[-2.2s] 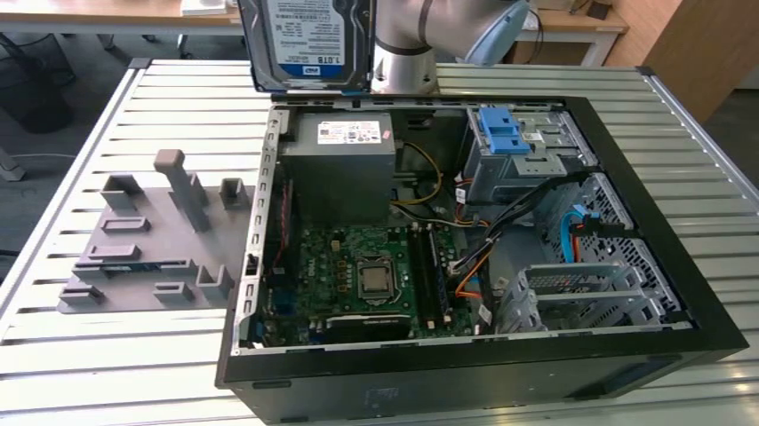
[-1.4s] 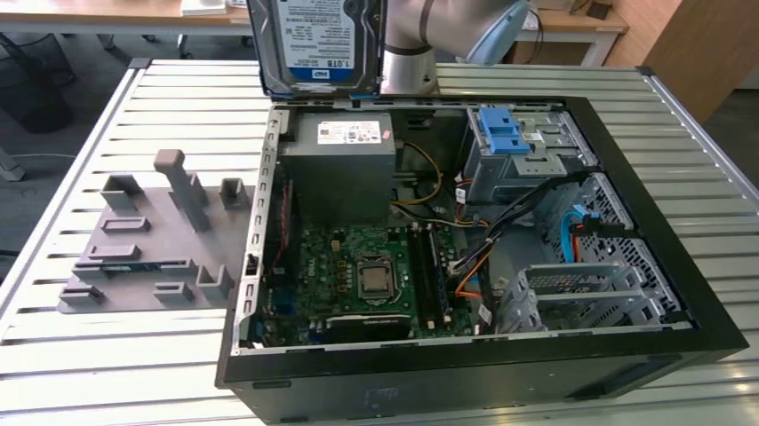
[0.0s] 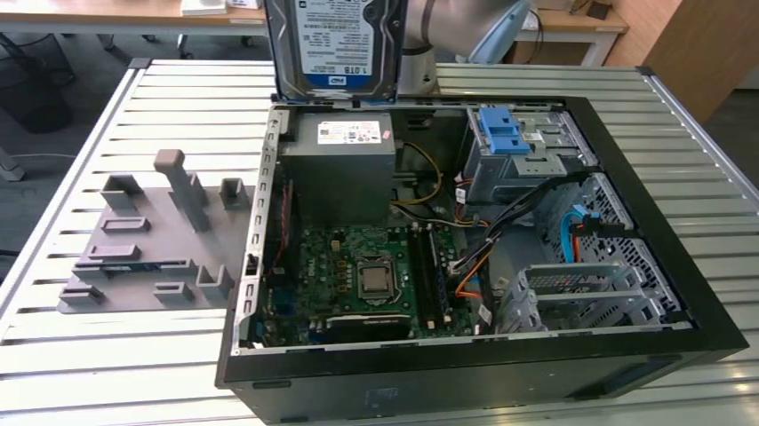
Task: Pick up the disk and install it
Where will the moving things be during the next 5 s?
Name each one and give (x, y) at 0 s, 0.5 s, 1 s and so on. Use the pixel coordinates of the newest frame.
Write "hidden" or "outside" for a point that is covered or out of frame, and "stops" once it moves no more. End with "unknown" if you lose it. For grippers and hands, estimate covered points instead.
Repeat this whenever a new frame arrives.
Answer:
hard disk in blue caddy: (336, 34) (344, 35) (353, 36) (361, 36) (371, 37) (384, 37) (396, 38) (398, 38) (406, 38) (414, 38) (420, 38)

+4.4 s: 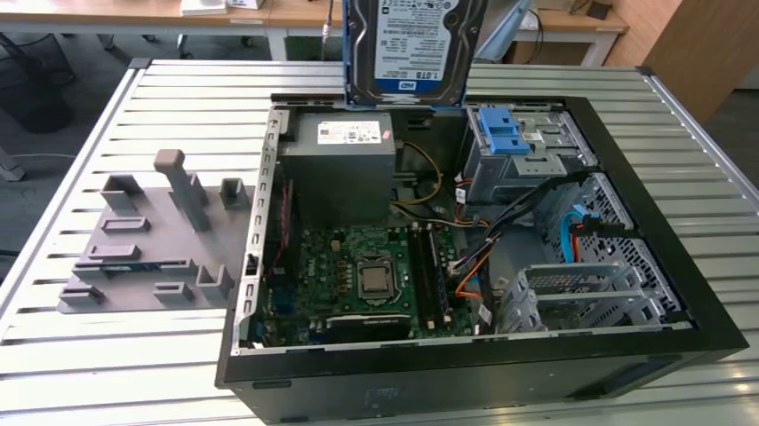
hard disk in blue caddy: (413, 38) (419, 38) (425, 38) (430, 38) (434, 38) (437, 38) (440, 38) (443, 39) (447, 41) (452, 45) (453, 46)

